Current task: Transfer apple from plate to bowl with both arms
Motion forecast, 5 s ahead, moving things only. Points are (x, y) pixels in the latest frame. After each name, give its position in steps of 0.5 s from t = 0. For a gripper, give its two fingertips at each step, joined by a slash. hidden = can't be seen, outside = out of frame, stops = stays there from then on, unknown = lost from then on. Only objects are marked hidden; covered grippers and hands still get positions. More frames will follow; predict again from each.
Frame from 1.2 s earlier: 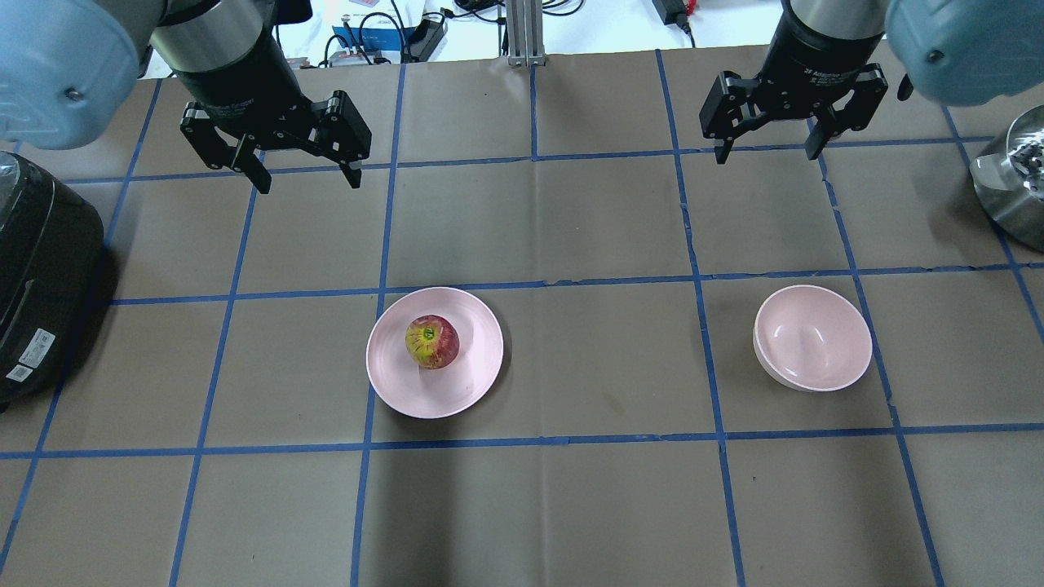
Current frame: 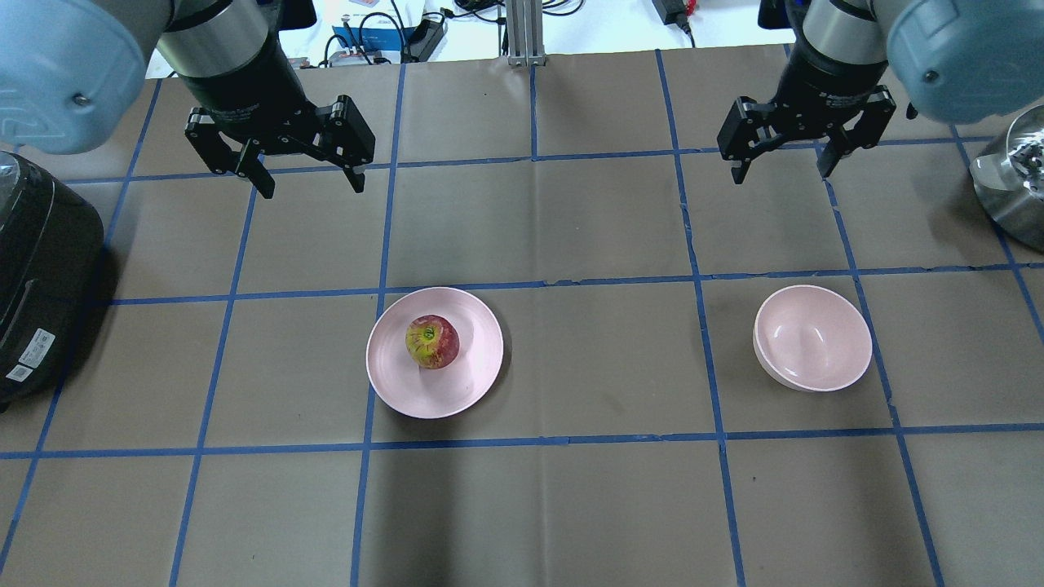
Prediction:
red-yellow apple: (432, 342) (432, 342) (432, 342) (432, 342) (432, 342) (432, 342) (432, 342) (432, 342) (433, 341) (450, 321) (528, 283)
pink bowl: (812, 339) (812, 339) (812, 339) (812, 339) (810, 339) (790, 327) (725, 290) (645, 292) (623, 300) stops
robot's left gripper: (275, 192)/(358, 186) (276, 194)/(359, 188) (278, 196)/(360, 191) (278, 200)/(360, 195) (301, 240)/(376, 236) (338, 291)/(405, 286) (381, 328)/(443, 324) (399, 335)/(459, 334) (407, 338)/(463, 339) (420, 325)/(466, 324) (494, 275)/(544, 264)
robot's right gripper: (740, 175)/(819, 171) (808, 236)/(882, 231) (826, 290)/(894, 285) (820, 326)/(885, 323) (833, 342)/(879, 341) (844, 336)/(847, 336) (775, 293)/(779, 294) (685, 297)/(688, 297) (657, 285)/(691, 289) (723, 209)/(794, 217) (777, 159)/(860, 168)

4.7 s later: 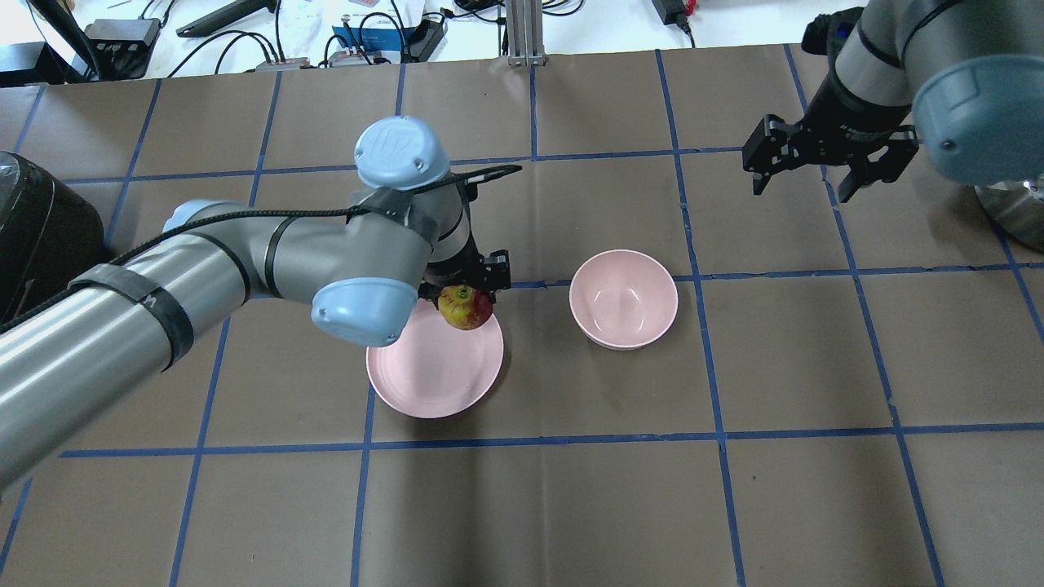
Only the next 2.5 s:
red-yellow apple: (467, 303) (571, 268) (607, 285) (625, 303) stops
robot's left gripper: (441, 304)/(489, 299) (541, 269)/(589, 255) (588, 290)/(632, 275) (593, 306)/(640, 292) (567, 278)/(630, 261) (394, 227)/(470, 218)
robot's right gripper: (759, 187)/(836, 196) (782, 144)/(867, 154) (799, 151)/(887, 157) (831, 160)/(923, 160) (820, 159)/(911, 160) (743, 158)/(826, 163)

